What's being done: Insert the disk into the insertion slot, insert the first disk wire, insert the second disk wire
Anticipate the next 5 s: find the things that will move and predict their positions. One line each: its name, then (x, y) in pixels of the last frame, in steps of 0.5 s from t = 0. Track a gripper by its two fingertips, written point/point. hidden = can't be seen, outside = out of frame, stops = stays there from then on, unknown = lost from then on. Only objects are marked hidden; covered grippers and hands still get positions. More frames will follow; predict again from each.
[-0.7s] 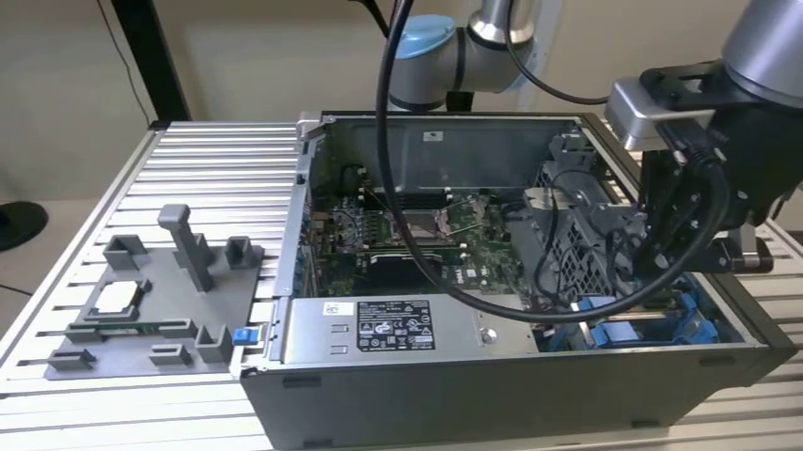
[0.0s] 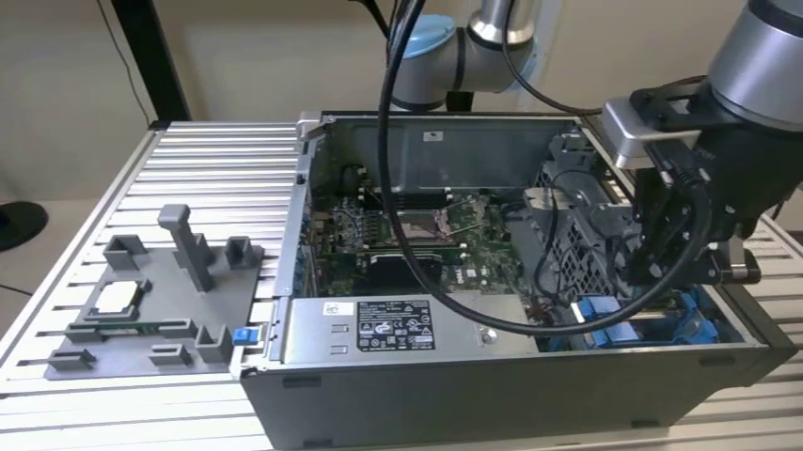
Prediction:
gripper: (641, 274)/(641, 274) (637, 280)/(637, 280) (637, 285)/(637, 285) (642, 286)/(642, 286) stops

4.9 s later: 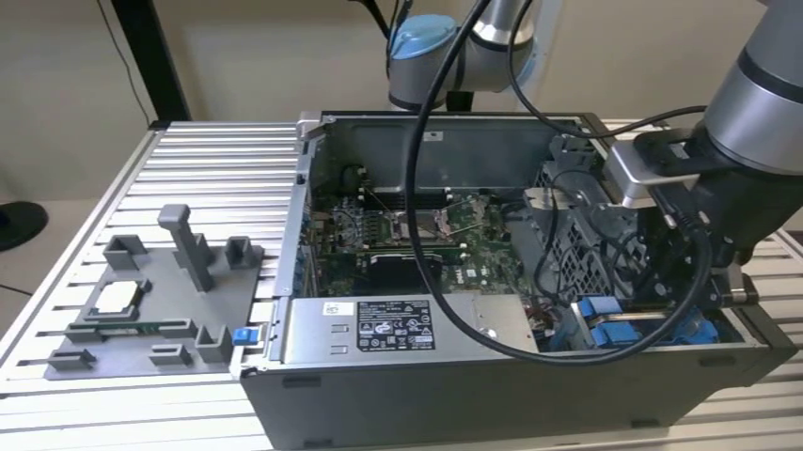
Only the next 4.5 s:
gripper: (646, 290)/(646, 290) (646, 290)/(646, 290) (644, 294)/(644, 294) (628, 255)/(667, 331) (635, 243)/(677, 321) (645, 227)/(691, 306) (656, 210)/(706, 289) (666, 194)/(720, 274) stops

